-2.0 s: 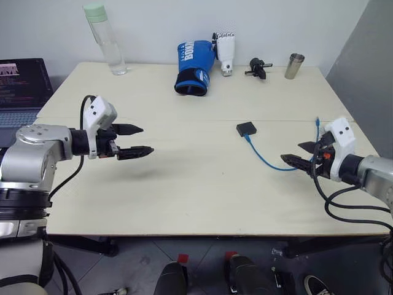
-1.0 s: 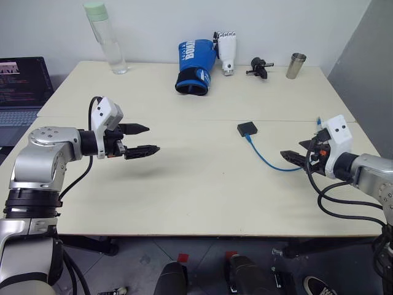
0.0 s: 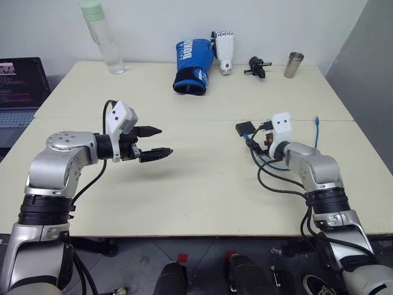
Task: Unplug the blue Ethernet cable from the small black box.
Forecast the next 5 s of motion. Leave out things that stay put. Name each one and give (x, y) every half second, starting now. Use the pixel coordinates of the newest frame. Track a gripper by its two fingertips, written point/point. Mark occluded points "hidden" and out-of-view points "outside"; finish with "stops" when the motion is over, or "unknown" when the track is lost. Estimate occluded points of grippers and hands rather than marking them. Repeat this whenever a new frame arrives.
small black box: (246, 129) (246, 129) (246, 129) (254, 124) (241, 118) (219, 116) (215, 117) (212, 119) (206, 122) (197, 128) (199, 123)
blue Ethernet cable: (289, 155) (289, 155) (289, 155) (297, 154) (292, 144) (278, 140) (276, 140) (274, 141) (270, 141) (260, 145) (262, 146)
left gripper: (162, 132)/(173, 151) (163, 131)/(175, 150) (163, 130)/(174, 149) (163, 129)/(174, 148) (178, 116)/(189, 137) (200, 113)/(209, 135) (206, 113)/(211, 131) (212, 114)/(213, 126) (211, 117)/(211, 126) (201, 125)/(201, 129) (205, 121)/(206, 124)
right gripper: (257, 132)/(245, 139) (253, 134)/(242, 142) (249, 136)/(245, 139) (261, 133)/(258, 135) (257, 125)/(254, 129) (236, 121)/(234, 125) (232, 121)/(230, 125) (228, 121)/(226, 125) (227, 118)/(225, 129) (229, 115)/(224, 133) (222, 120)/(217, 130)

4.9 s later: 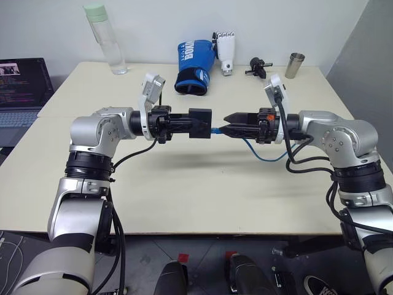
small black box: (200, 124) (199, 122) (199, 122) (199, 122) (199, 121) (198, 121) (197, 121) (187, 121) (182, 123) (170, 118) (165, 110)
blue Ethernet cable: (262, 146) (262, 146) (262, 146) (262, 151) (262, 151) (262, 151) (264, 151) (272, 155) (276, 159) stops
left gripper: (205, 122)/(206, 125) (204, 120)/(205, 123) (204, 120)/(205, 123) (204, 120)/(205, 123) (204, 120)/(205, 123) (204, 119)/(205, 122) (203, 119)/(204, 122) (194, 120)/(195, 123) (188, 122)/(189, 125) (177, 116)/(179, 119) (168, 106)/(171, 111)
right gripper: (223, 119)/(219, 129) (214, 124)/(210, 133) (214, 124)/(213, 128) (215, 125)/(213, 129) (214, 125)/(212, 129) (214, 126)/(212, 129) (217, 126)/(215, 129) (232, 127)/(230, 129) (237, 140)/(233, 143) (244, 125)/(232, 137) (237, 118)/(225, 136)

